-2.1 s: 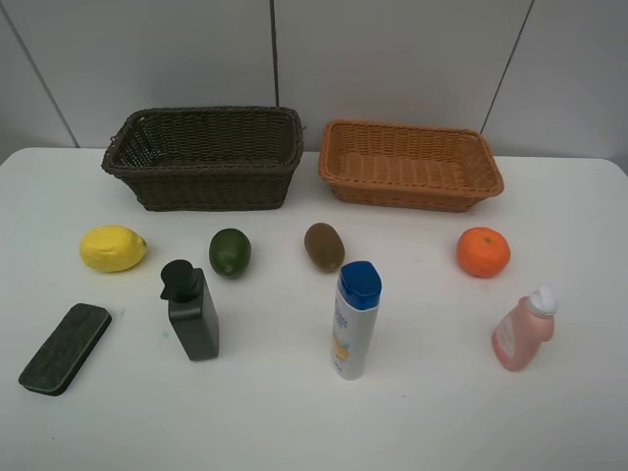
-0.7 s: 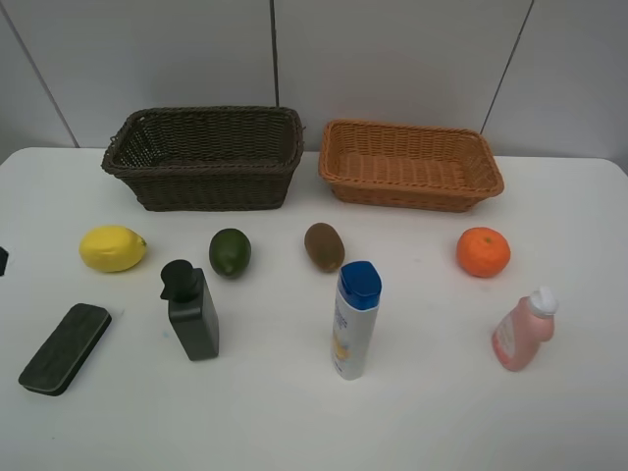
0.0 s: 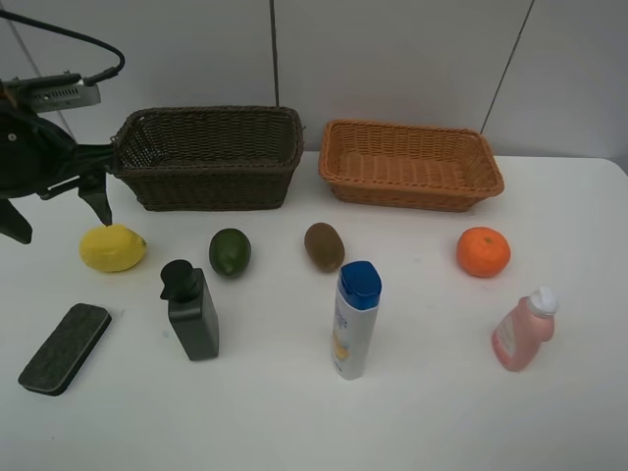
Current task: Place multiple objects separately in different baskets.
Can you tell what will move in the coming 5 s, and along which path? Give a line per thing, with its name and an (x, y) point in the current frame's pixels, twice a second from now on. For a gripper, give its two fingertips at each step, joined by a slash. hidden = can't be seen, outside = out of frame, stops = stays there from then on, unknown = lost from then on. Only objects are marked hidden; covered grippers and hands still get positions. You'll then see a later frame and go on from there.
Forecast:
flat black eraser: (65, 348) (65, 348) (65, 348) (65, 348) (65, 348) (66, 349) (71, 351) (78, 337) (86, 296) (101, 247) (166, 143)
left gripper: (27, 242)/(108, 225) (20, 251)/(101, 251) (5, 280)/(87, 284) (17, 317)/(91, 328) (36, 325)/(102, 339) (43, 339)/(106, 353) (47, 351)/(106, 361) (53, 339)/(104, 345) (63, 300)/(111, 302) (79, 252)/(125, 252) (148, 144)/(185, 143)

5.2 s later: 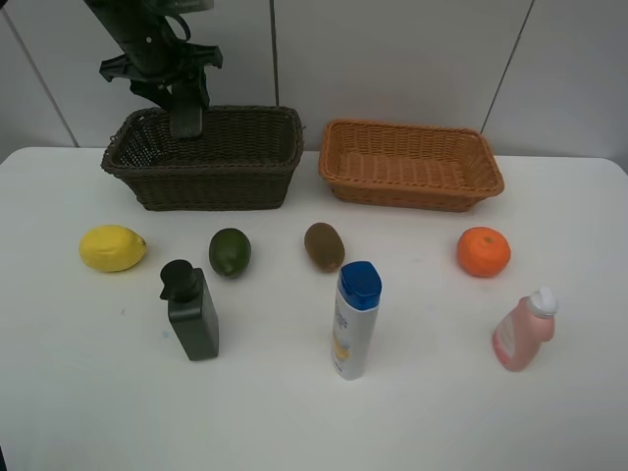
flat black eraser: (186, 109) (195, 128) (204, 147) (204, 147) (204, 147) (204, 147) hidden hidden (204, 147) stops
dark pump bottle: (191, 312) (191, 312) (191, 312) (191, 312) (191, 312) (194, 301) (206, 247) (218, 193) (223, 128) (215, 140) (208, 157)
left gripper: (170, 110)/(204, 108) (170, 115)/(221, 108) (171, 120)/(238, 109) (112, 264)/(192, 256) (130, 299)/(209, 292) (160, 299)/(232, 293) (175, 240)/(237, 237) (190, 181)/(241, 182) (199, 123)/(238, 122) (195, 118)/(242, 109) (178, 131)/(236, 121)

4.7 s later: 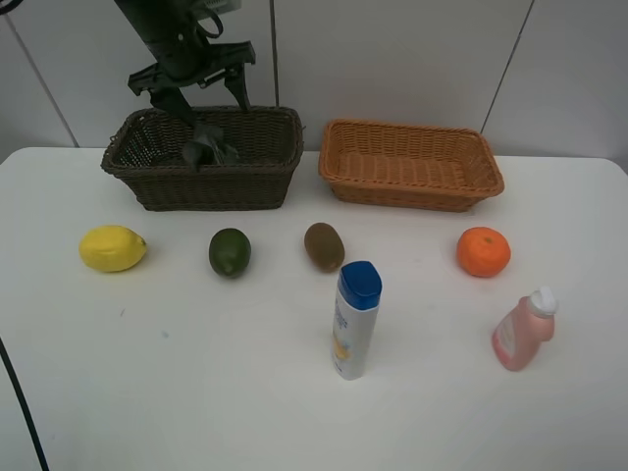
flat black eraser: (204, 147) (198, 148) hidden hidden hidden hidden hidden hidden (186, 149) stops
green avocado: (230, 252) (230, 252) (230, 252) (230, 252) (230, 252) (230, 252) (268, 210) (309, 167) (344, 133) (350, 143) (350, 143)
left gripper: (191, 123)/(245, 111) (167, 138)/(229, 130) (157, 247)/(230, 240) (198, 253)/(261, 248) (202, 266)/(260, 264) (201, 260)/(255, 257) (244, 217)/(292, 214) (289, 172)/(331, 170) (325, 135)/(363, 132) (312, 133)/(361, 131) (294, 105)/(350, 122)

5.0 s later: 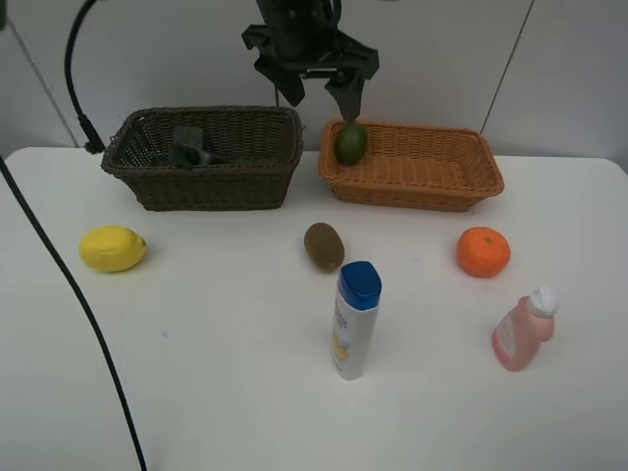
yellow lemon: (112, 248) (112, 248) (112, 248) (112, 248) (112, 248) (114, 254) (157, 217) (202, 178) (311, 120) (367, 126) (379, 163)
left gripper: (294, 105)/(350, 122) (146, 175)/(169, 196) (100, 222)/(112, 246) (102, 239)/(116, 264) (106, 241)/(129, 267) (110, 247)/(131, 279) (142, 212)/(180, 234) (176, 176)/(231, 187) (289, 116)/(340, 126) (350, 119)/(381, 125) (335, 112)/(375, 116)

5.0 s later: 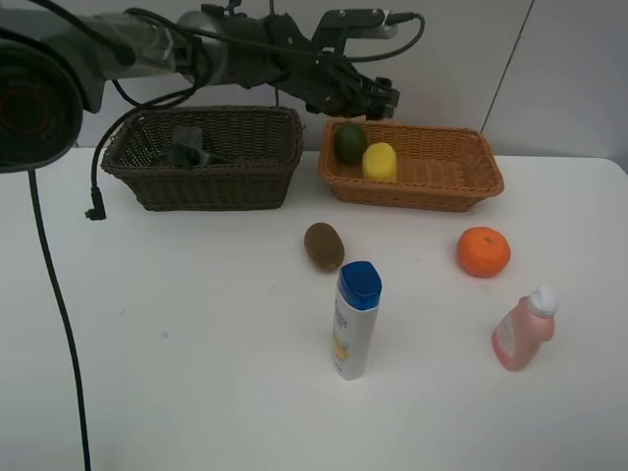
left gripper: (343, 114)/(383, 118) (235, 92)/(286, 93) (72, 120)/(145, 123) outside outside outside outside outside outside outside outside
right gripper: outside outside outside outside outside outside outside outside (580, 256)/(606, 257) (490, 239)/(551, 238) (461, 242)/(520, 239)

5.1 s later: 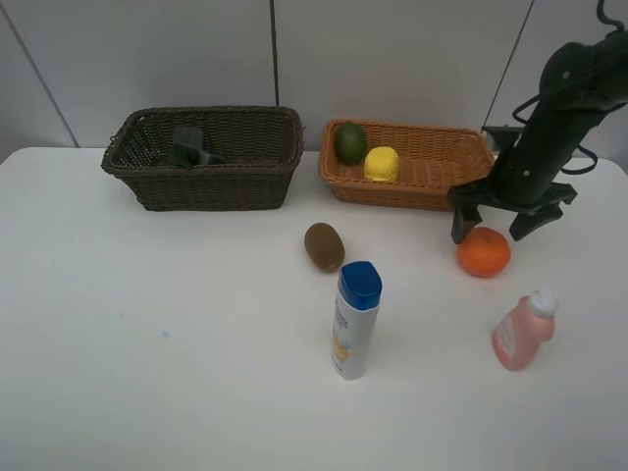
orange fruit: (483, 252) (483, 251) (495, 209) (479, 156) (434, 141) (400, 145) (392, 145) stops
pink bottle with white cap: (523, 331) (523, 331) (523, 331) (523, 331) (523, 331) (523, 331) (523, 331) (523, 331) (522, 331) (501, 293) (414, 115)
right gripper: (457, 243)/(515, 239) (451, 262)/(511, 254) (462, 220)/(522, 209) (448, 164)/(504, 156) (432, 147)/(485, 145) (455, 141)/(519, 148) (501, 236)/(582, 237) (503, 319)/(584, 316) (500, 343)/(561, 340) (498, 309)/(529, 306) (409, 134)/(439, 130)

